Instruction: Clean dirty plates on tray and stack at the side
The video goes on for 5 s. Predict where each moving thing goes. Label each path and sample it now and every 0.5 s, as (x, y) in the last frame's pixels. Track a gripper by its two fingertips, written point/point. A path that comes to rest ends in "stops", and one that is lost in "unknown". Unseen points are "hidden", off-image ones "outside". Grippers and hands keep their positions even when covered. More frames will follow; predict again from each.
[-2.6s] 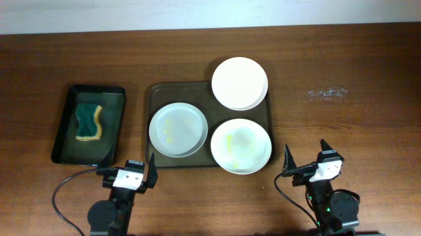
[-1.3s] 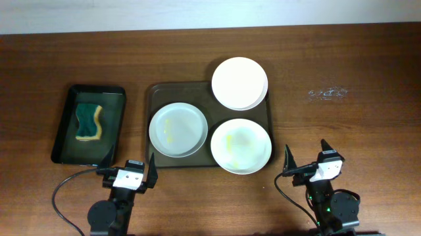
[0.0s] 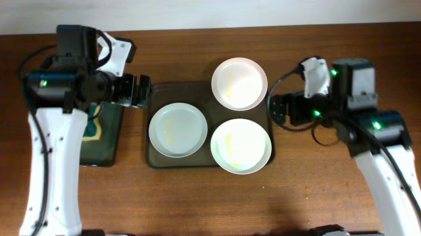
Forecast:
green and yellow sponge: (89, 122) (89, 122) (89, 122) (89, 123) (97, 119) (97, 119) (99, 119) (116, 95) (163, 104) (174, 125) (171, 116)
small black water tray: (89, 125) (89, 125) (89, 125) (89, 125) (97, 121) (97, 121) (100, 121) stops
pale blue plate: (178, 130) (178, 130) (178, 130) (177, 130) (177, 130) (177, 130) (177, 130) (180, 129) (181, 127) (180, 128) (183, 121)
robot's left gripper: (114, 82)/(150, 88) (69, 94)/(102, 90) (77, 104)/(105, 101) (79, 128)/(93, 126) (89, 109)/(104, 106) (85, 114)/(107, 109) (95, 120)/(112, 115) (103, 93)/(103, 93) (184, 112)/(184, 112) (172, 119)/(172, 119) (170, 109)/(170, 109)
robot's right gripper: (267, 101)/(298, 93) (199, 116)/(209, 113) (205, 125)/(205, 125) (204, 126)/(204, 126) (204, 126)/(205, 126) (204, 126)/(205, 126) (204, 126)/(205, 126) (208, 129)/(208, 129) (208, 125)/(208, 125) stops

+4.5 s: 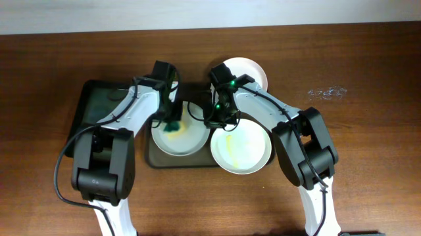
green and yellow sponge: (174, 125) (171, 116) (182, 107) (168, 125) (137, 98) (111, 91) (111, 92) (111, 92) (113, 92) (118, 91) (130, 90)
pale blue plate: (180, 128) (183, 121) (183, 126) (184, 134) (182, 125) (186, 114) (193, 98) (223, 86) (266, 90) (302, 111) (309, 115)
robot's left gripper: (172, 119)/(172, 119) (170, 109)/(170, 109) (182, 105)/(182, 105) (180, 129)/(180, 129) (133, 79)/(133, 79) (111, 86)/(111, 86) (111, 86)/(111, 86) (111, 87)/(111, 87) (117, 86)/(117, 86) (119, 86)/(119, 86) (136, 83)/(136, 83)
robot's right gripper: (208, 126)/(208, 126) (210, 126)/(210, 126) (210, 126)/(210, 126) (210, 128)/(210, 128) (211, 127)/(211, 127) (212, 108)/(212, 107) (204, 85)/(204, 85) (232, 83)/(232, 83) (350, 96)/(350, 96) (328, 127)/(341, 133) (294, 117)/(311, 121)

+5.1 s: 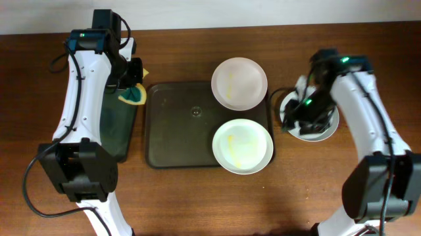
green and yellow sponge: (133, 90) (131, 89) (131, 88) (141, 94) (155, 100) (165, 109) (172, 121) (179, 134) (185, 123) (186, 111) (185, 111)
pale green plate: (243, 146) (243, 146) (208, 144) (196, 139) (191, 133) (188, 130) (188, 130) (189, 130) (191, 124) (190, 125) (189, 130)
robot's left gripper: (135, 83)/(135, 83) (133, 82)/(133, 82) (133, 82)/(133, 82) (133, 82)/(133, 82) (139, 83)/(139, 83) (181, 113)/(181, 113) (193, 131)/(193, 131) (179, 128)/(179, 128) (185, 110)/(185, 110) (197, 122)/(197, 122) (175, 105)/(175, 105)
robot's right gripper: (283, 130)/(299, 133) (265, 154)/(274, 154) (243, 150)/(243, 150) (214, 131)/(223, 134) (215, 131)/(216, 131) stops

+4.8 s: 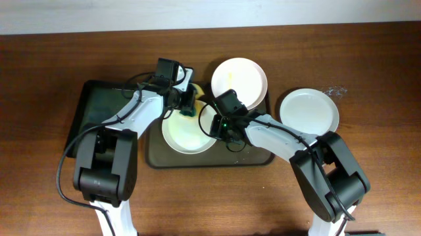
green and yellow sponge: (191, 102) (176, 124) (179, 125) (180, 129) (181, 113) (157, 99) stops
pale green plate: (190, 127) (188, 136) (187, 131) (188, 132) (190, 128) (194, 129) (212, 115) (226, 102) (231, 104) (229, 121) (240, 123)
robot's left gripper: (191, 100)/(191, 100) (181, 122)/(181, 122) (189, 118)/(189, 118) (183, 130)/(183, 130) (181, 109)/(181, 109) (157, 91)/(157, 91) stops
robot's right gripper: (218, 132)/(218, 132) (216, 134)/(216, 135) (216, 133)/(216, 133) (216, 135)/(216, 135) (217, 133)/(217, 134) (222, 141)/(222, 141) (240, 121)/(240, 121) (250, 104)/(250, 104) (247, 106)/(247, 106) (249, 118)/(249, 117) (267, 123)/(267, 123)

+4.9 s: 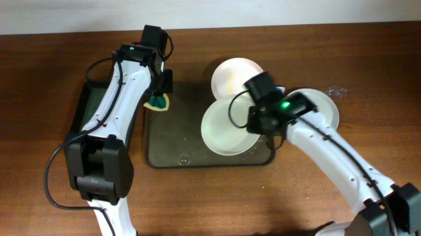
green and yellow sponge: (157, 99) (157, 99) (157, 99) (157, 99) (157, 99) (157, 99) (157, 99) (157, 99) (159, 99) (171, 105) (188, 123)
pale green plate: (232, 125) (270, 112) (308, 112) stops
pale pink plate: (239, 84) (239, 84) (239, 84) (239, 84) (239, 84) (239, 86) (222, 115) (222, 115) (215, 117) (205, 123) (205, 124)
robot's left gripper: (158, 90)/(158, 90) (158, 90)/(158, 90) (158, 90)/(158, 90) (158, 90)/(158, 90) (158, 90)/(158, 90) (158, 90)/(158, 90) (158, 90)/(158, 90) (158, 90)/(158, 90) (158, 90)/(158, 90) (173, 93)/(173, 93) (196, 119)/(196, 119)
robot's right gripper: (262, 124)/(262, 124) (302, 120)/(302, 120) (342, 126)/(342, 126) (319, 109)/(327, 116) (260, 95)/(269, 99) (247, 110)/(254, 113) (233, 121)/(248, 122) (246, 114)/(256, 115) (241, 119)/(241, 119) (230, 125)/(231, 125) (230, 126)/(230, 126)

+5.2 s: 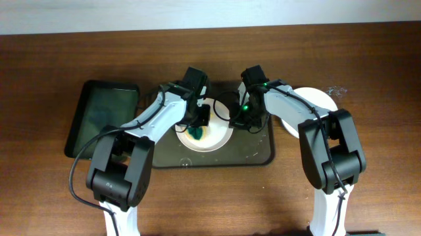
green and yellow sponge: (195, 130) (198, 113) (200, 141) (200, 125) (194, 122) (202, 102) (178, 99) (170, 97) stops
pale pink plate: (205, 125) (204, 124) (203, 132) (207, 121) (207, 126) (207, 123) (206, 125) (220, 116) (245, 100) (249, 88) (257, 84)
robot's left gripper: (201, 122)/(201, 122) (192, 94)/(192, 94) (206, 137)/(206, 137) (195, 107)/(195, 107) (203, 129)/(203, 129) (198, 92)/(198, 92) (176, 107)/(176, 107) (175, 85)/(175, 85) stops
robot's right gripper: (230, 126)/(230, 126) (229, 128)/(229, 128) (229, 129)/(229, 129) (233, 128)/(233, 128) (234, 129)/(234, 129) (234, 129)/(234, 129) (233, 129)/(233, 129) (241, 130)/(241, 130) (275, 100)/(275, 100) (274, 90)/(274, 90) (281, 86)/(281, 86)

